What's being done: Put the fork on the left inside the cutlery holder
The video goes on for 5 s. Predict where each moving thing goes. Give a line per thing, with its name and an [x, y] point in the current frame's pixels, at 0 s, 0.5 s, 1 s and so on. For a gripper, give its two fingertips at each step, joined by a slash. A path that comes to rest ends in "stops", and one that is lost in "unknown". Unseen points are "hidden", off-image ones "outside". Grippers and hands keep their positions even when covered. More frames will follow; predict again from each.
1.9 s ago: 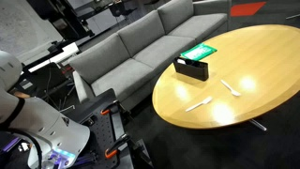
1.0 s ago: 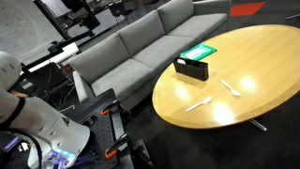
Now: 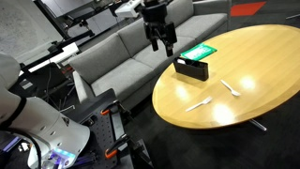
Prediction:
gripper: [170, 55]/[157, 50] [181, 61]/[167, 56] [179, 64]/[166, 57] [185, 76]/[173, 67] [196, 91]/[184, 81] [201, 96]/[190, 86] [202, 102]/[193, 91] [203, 107]/[194, 96] [204, 108]/[196, 98] [202, 106]/[199, 102] [202, 105]/[201, 104]

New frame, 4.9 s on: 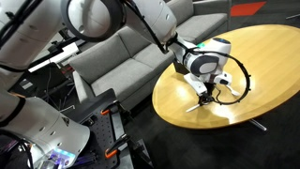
white plastic fork: [200, 105] [201, 88] [203, 71] [192, 48] [183, 44] [183, 45] [191, 46] [193, 49] [191, 55] [192, 57] [193, 59]
gripper: [201, 105]/[200, 104] [206, 92]/[204, 91] [209, 70]/[207, 70] [195, 43]/[194, 43] [183, 37]/[182, 37] [185, 38]/[184, 38] [194, 39]/[192, 39] [194, 44]/[192, 44] [192, 49]/[191, 49] [192, 53]/[190, 53] [196, 53]/[187, 53]

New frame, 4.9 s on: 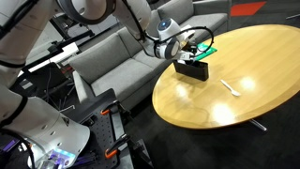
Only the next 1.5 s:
gripper: [195, 53]/[188, 53] [199, 45]/[186, 47] [201, 32]/[187, 35] [198, 26]/[183, 30]

